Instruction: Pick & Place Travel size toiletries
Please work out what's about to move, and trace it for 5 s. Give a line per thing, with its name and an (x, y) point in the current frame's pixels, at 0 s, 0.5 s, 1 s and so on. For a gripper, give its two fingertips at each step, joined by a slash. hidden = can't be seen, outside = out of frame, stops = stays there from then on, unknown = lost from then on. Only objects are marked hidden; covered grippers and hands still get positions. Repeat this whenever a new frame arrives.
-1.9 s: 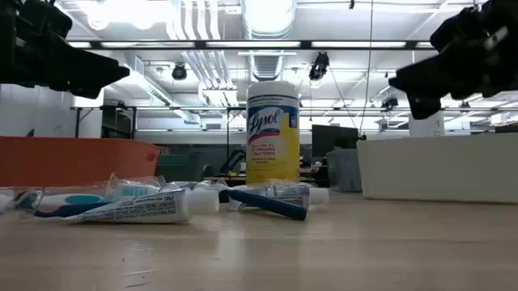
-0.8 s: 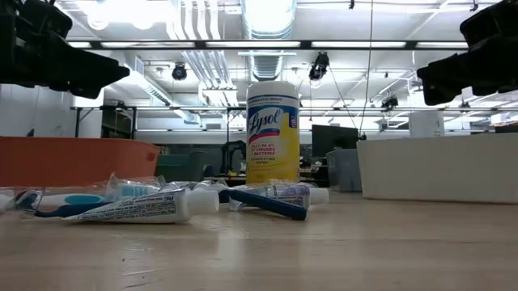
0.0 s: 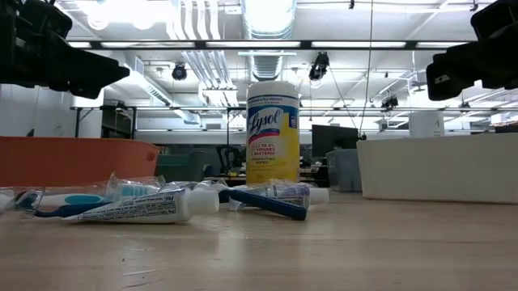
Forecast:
robot's left gripper: (120, 80)/(110, 73) (120, 80)/(110, 74) (120, 80)/(110, 74) (120, 80)/(110, 74) (120, 77)/(110, 70) (113, 71)/(97, 58) (100, 76)/(77, 64) (100, 97)/(79, 83) (105, 107)/(87, 94) (105, 108)/(87, 93) (101, 106)/(79, 86)
robot's right gripper: (445, 54)/(436, 59) (443, 35)/(435, 39) (443, 49)/(433, 52) (442, 54)/(434, 57) stops

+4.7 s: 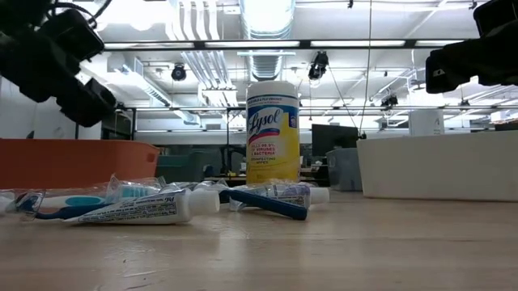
wrapped white and teal toothbrush: (74, 200) (74, 200) (74, 200) (74, 200) (74, 200) (74, 200) (74, 200) (73, 201) (73, 201) (71, 202) (71, 175)
wrapped white and teal toothbrush: (168, 192) (168, 192) (168, 192) (168, 192) (168, 192) (168, 192) (168, 192) (168, 192) (169, 191) (174, 191) (183, 179)
blue razor with clear cap: (74, 209) (74, 209) (74, 209) (74, 209) (74, 209) (74, 209) (74, 209) (74, 209) (74, 209) (70, 211) (64, 211)
robot's left gripper: (107, 108)/(88, 92) (96, 116)/(73, 95) (63, 145)/(43, 121) (62, 124)/(39, 105) (59, 116)/(49, 111) (54, 146)/(43, 145) (65, 166)/(21, 166) (67, 188)/(21, 193) (57, 189)/(30, 193) (40, 194)/(29, 195) (42, 166)/(39, 166)

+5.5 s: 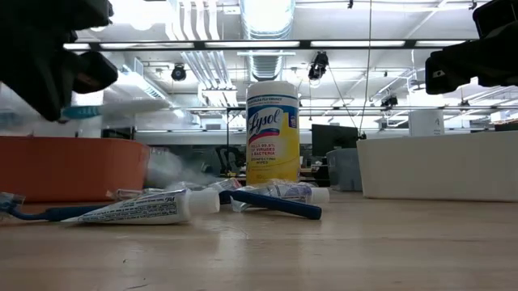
wrapped white and teal toothbrush: (76, 112) (82, 80) (79, 118) (129, 108) (169, 103) (168, 119) (164, 135) (159, 152) (155, 165) hidden hidden
wrapped white and teal toothbrush: (182, 177) (186, 191) stops
robot's left gripper: (61, 98)/(57, 96) (68, 73)/(65, 72) (64, 106)/(61, 104) (129, 82)/(128, 81) (161, 108)/(161, 108) (155, 122)/(155, 123) (155, 142)/(155, 143) (152, 142)/(153, 144) (152, 137)/(155, 142) (171, 122)/(174, 125) (189, 97)/(189, 98)

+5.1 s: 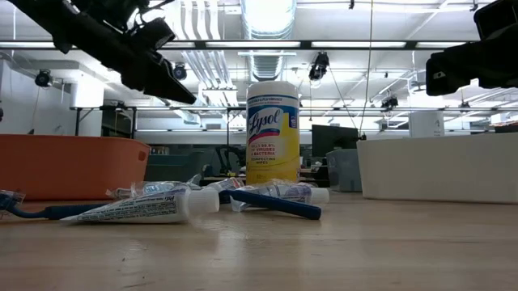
wrapped white and teal toothbrush: (186, 191) (186, 191) (186, 191) (186, 191) (185, 191) (184, 188) (188, 171) (193, 146) (194, 128) (191, 111) (173, 104)
robot's left gripper: (191, 94)/(190, 94) (200, 103)/(197, 103) (222, 136)/(221, 136) (215, 173)/(219, 173) (211, 194)/(216, 194) (211, 190)/(212, 190) (213, 160)/(214, 160) (215, 124)/(216, 123) (215, 106)/(216, 105) (208, 95)/(209, 94) (183, 92)/(183, 92)

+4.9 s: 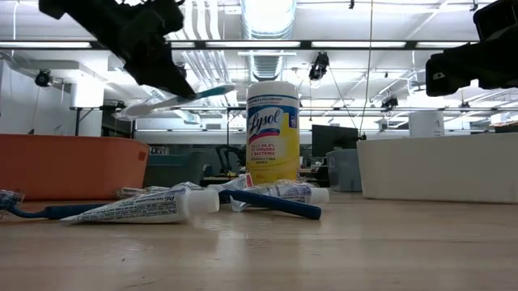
wrapped white and teal toothbrush: (176, 101) (160, 116) (156, 126) (154, 140) (154, 150) (153, 155) (158, 163) hidden hidden hidden hidden
robot's left gripper: (189, 88)/(189, 87) (171, 106)/(172, 106) (160, 124)/(161, 124) (161, 139)/(162, 139) (153, 152)/(154, 152) (151, 154)/(153, 154) (157, 141)/(162, 143) (184, 119)/(187, 118) (195, 96)/(197, 93) (209, 92)/(209, 87) (218, 127)/(219, 124)

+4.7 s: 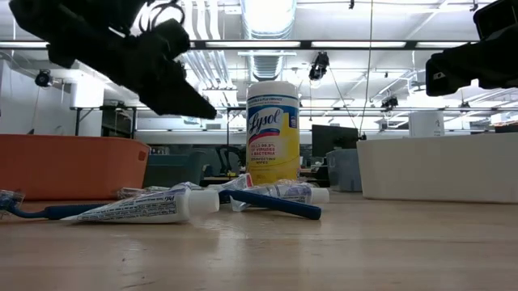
robot's left gripper: (214, 108)/(215, 104) (218, 132)/(219, 129) (208, 139)/(211, 139) (202, 144)/(205, 142) (198, 162)/(200, 161) (198, 178)/(196, 182) (211, 169)/(212, 172) (201, 173)/(202, 178) (186, 187)/(187, 195) (181, 197)/(181, 199) (189, 187)/(189, 188)

